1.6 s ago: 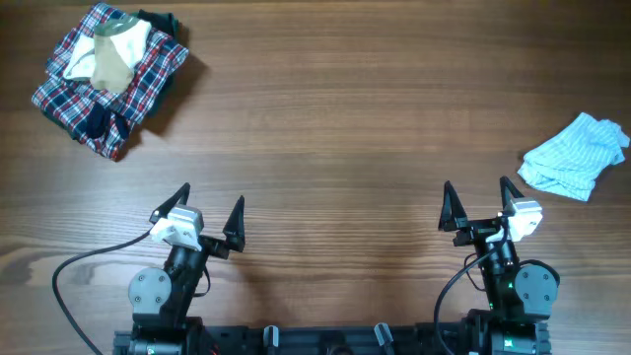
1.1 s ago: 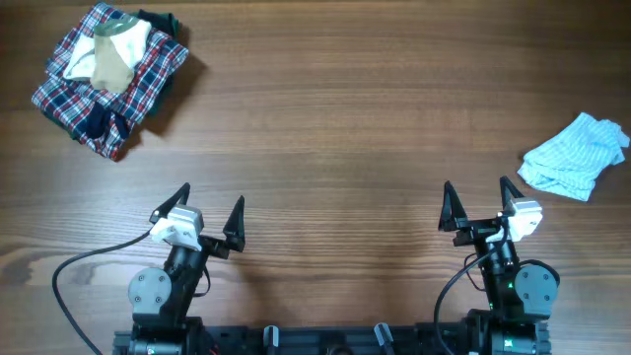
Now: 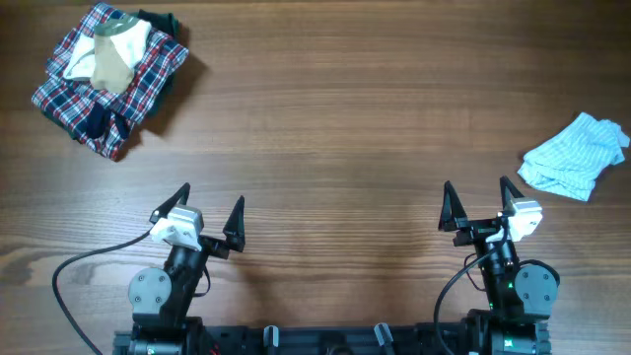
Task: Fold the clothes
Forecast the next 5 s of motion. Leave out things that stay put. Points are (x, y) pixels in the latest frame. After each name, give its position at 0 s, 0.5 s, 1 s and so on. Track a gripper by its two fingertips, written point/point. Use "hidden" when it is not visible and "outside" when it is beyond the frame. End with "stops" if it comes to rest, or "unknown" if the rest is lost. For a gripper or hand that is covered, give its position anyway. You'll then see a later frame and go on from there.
light blue striped baby pants: (575, 157) (575, 157) (575, 157) (575, 157) (575, 157) (575, 157) (575, 156) (577, 152) (571, 145) (552, 136) (511, 122)
robot's right gripper: (450, 183)/(501, 178) (460, 178)/(498, 170) (486, 140)/(533, 153) (512, 95)/(563, 118) (531, 136)/(575, 160) (524, 148)/(561, 165) (527, 154)/(556, 167) (541, 159)/(544, 161) (568, 115)/(571, 117) (559, 113)/(560, 114) (524, 94)/(526, 95)

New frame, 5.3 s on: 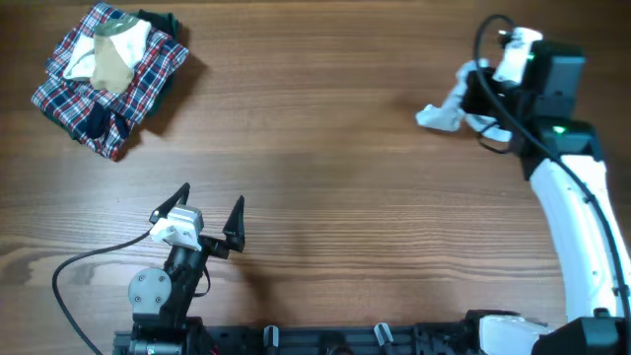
light blue striped baby pants: (467, 105) (384, 112) (301, 119) (286, 130) (350, 131) (366, 141) stops
robot's left gripper: (189, 185)/(239, 196) (189, 185)/(239, 196) (189, 185)/(239, 196) (189, 185)/(239, 196) (189, 185)/(239, 196) (223, 186)/(266, 216) (251, 189)/(283, 216) (273, 158)/(306, 169) (272, 151)/(306, 157) (270, 149)/(305, 150) (275, 152)/(309, 151)
robot's right gripper: (464, 75)/(466, 75) (325, 77)/(326, 77) (272, 83)/(273, 82) (314, 88)/(315, 88) (400, 107)/(410, 110) (407, 107)/(432, 115) (428, 105)/(453, 120) (423, 131)/(453, 159) (422, 144)/(454, 177) (412, 152)/(434, 166) (411, 159)/(431, 172)

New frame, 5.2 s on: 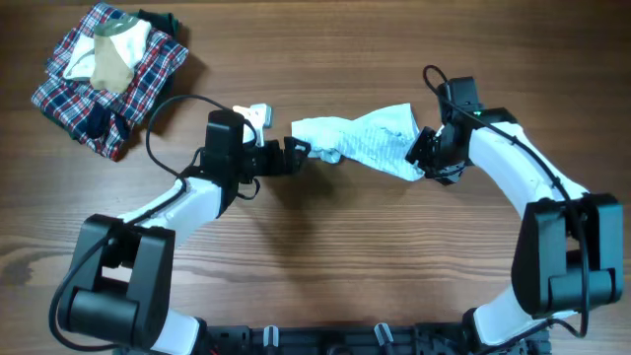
robot's left gripper: (276, 149)/(309, 148) (279, 148)/(310, 147) (283, 151)/(313, 150) (286, 152)/(310, 151) (285, 144)/(312, 143) (295, 149)/(300, 148) (293, 149)/(302, 148) (292, 148)/(307, 146) (302, 149)/(302, 149) (299, 150)/(299, 150) (297, 127)/(297, 127)
robot's right gripper: (410, 160)/(429, 172) (408, 160)/(426, 172) (406, 167)/(416, 173) (409, 170)/(413, 172) (410, 171)/(413, 173) (411, 173)/(413, 174) (412, 173)/(412, 173) (412, 174)/(412, 175) (412, 175)/(412, 175) (414, 166)/(414, 166) (417, 155)/(417, 155)

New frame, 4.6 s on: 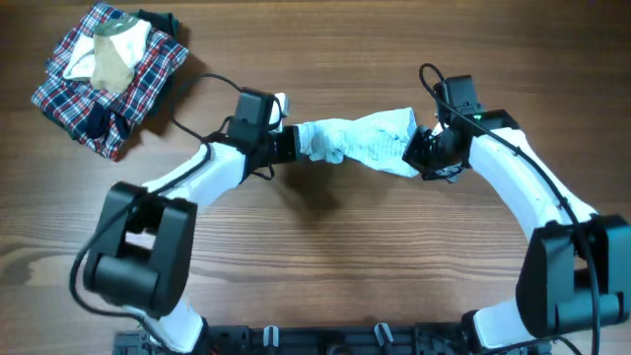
light blue striped baby pants: (366, 141) (366, 137) (372, 122) (383, 92) (374, 72) (342, 71) (310, 70) (302, 83) (328, 118) (355, 154) (366, 168)
robot's left gripper: (299, 146)/(299, 146) (295, 121)/(295, 121) (288, 109)/(288, 109) (278, 87)/(278, 87) (247, 53)/(247, 53) (208, 60)/(208, 60) (180, 62)/(180, 62) (206, 82)/(206, 82) (278, 138)/(278, 138) (295, 169)/(297, 169) (298, 153)/(306, 153)
robot's right gripper: (413, 164)/(413, 164) (422, 143)/(423, 143) (439, 104)/(439, 104) (446, 61)/(446, 62) (395, 16)/(395, 16) (345, 36)/(345, 36) (312, 37)/(313, 37) (355, 42)/(355, 42) (402, 99)/(402, 99) (437, 131)/(441, 133) (426, 123)/(439, 129)

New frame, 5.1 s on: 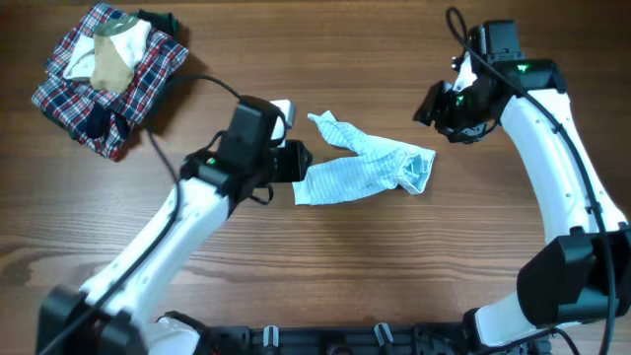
light blue striped baby pants: (366, 168) (366, 168) (366, 168) (372, 179) (380, 192) (387, 204) (387, 204) (387, 195) (387, 187) (388, 179) (390, 175)
robot's left gripper: (296, 158)/(310, 158) (304, 123)/(331, 129) (291, 126)/(317, 130) (290, 128)/(317, 131) (289, 128)/(317, 131) (289, 127)/(318, 132) (289, 128)/(317, 132) (289, 128)/(317, 132) (289, 128)/(317, 133) (289, 128)/(317, 132) (289, 134)/(324, 142)
robot's right gripper: (414, 118)/(439, 129) (391, 154)/(413, 166) (388, 166)/(411, 178) (407, 199)/(407, 199) (433, 234)/(434, 234) (416, 230)/(462, 249) (425, 196)/(425, 196) (429, 193)/(430, 193) (421, 173)/(424, 175) (407, 121)/(410, 122) (409, 112)/(433, 123)

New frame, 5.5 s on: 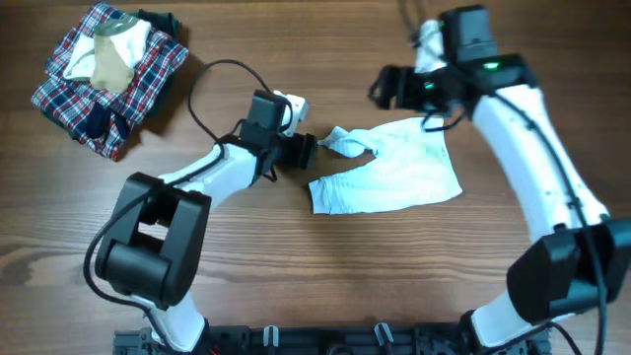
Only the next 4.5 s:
light blue striped baby pants: (391, 170) (391, 170) (391, 170) (391, 170) (391, 170) (388, 168) (370, 160) (357, 156) (353, 157) (351, 158)
robot's left gripper: (284, 137)/(314, 146) (241, 127)/(279, 127) (217, 129)/(257, 120) (217, 129)/(257, 120) (217, 129)/(257, 120) (217, 129)/(257, 120) (218, 129)/(257, 120) (221, 130)/(261, 121) (234, 130)/(260, 125) (252, 137)/(264, 134)
robot's right gripper: (368, 97)/(409, 101) (356, 133)/(393, 108) (340, 155)/(360, 116) (336, 157)/(355, 120) (342, 145)/(349, 131) (348, 134)/(348, 133) (339, 103)/(339, 103) (292, 142)/(303, 131) (336, 114)/(342, 110) (364, 114)/(364, 113)

